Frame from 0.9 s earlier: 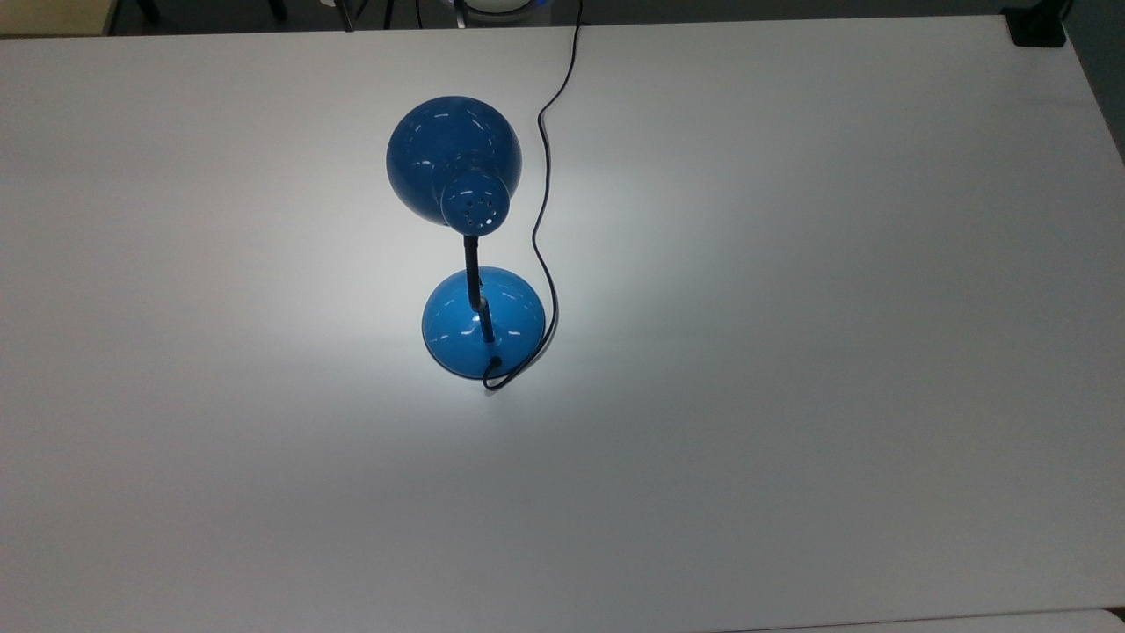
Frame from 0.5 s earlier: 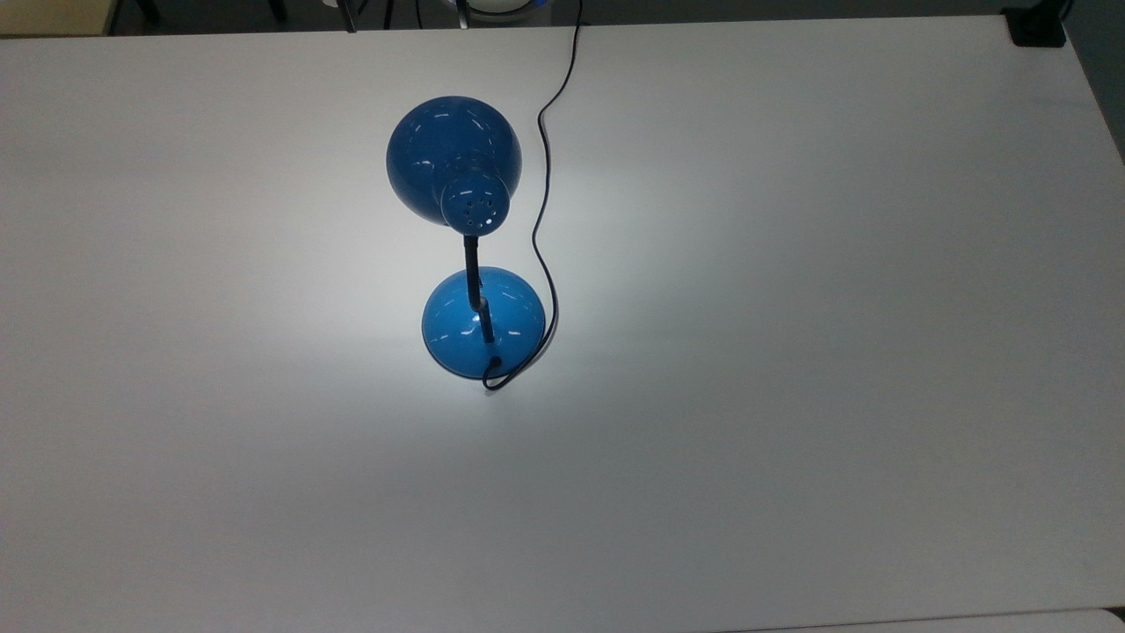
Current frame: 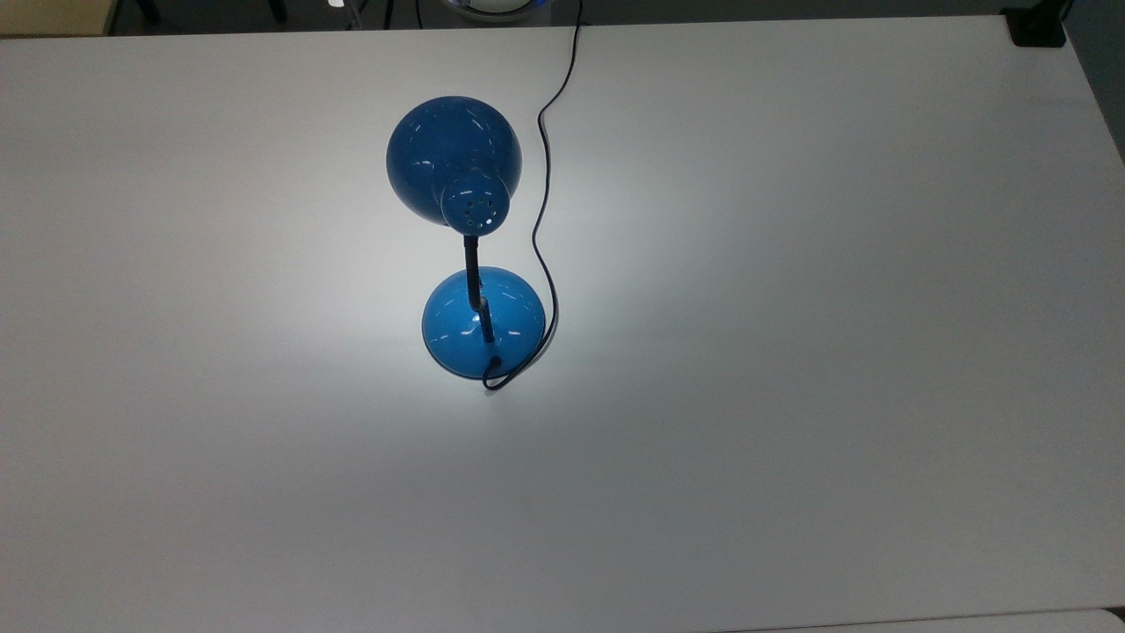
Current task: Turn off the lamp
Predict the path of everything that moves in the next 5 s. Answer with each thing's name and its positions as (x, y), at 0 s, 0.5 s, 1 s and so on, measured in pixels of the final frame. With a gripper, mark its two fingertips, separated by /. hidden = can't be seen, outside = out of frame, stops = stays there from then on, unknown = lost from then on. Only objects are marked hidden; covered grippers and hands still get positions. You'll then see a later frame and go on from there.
gripper: (362, 21)/(458, 1) (380, 26)/(455, 1) (410, 81)/(413, 80) (406, 155)/(407, 155) (431, 227)/(431, 227) (462, 269)/(463, 269) (473, 280)/(474, 280) (479, 270)/(480, 270) (429, 137)/(435, 135) (379, 31)/(454, 8) (402, 15)/(498, 11)

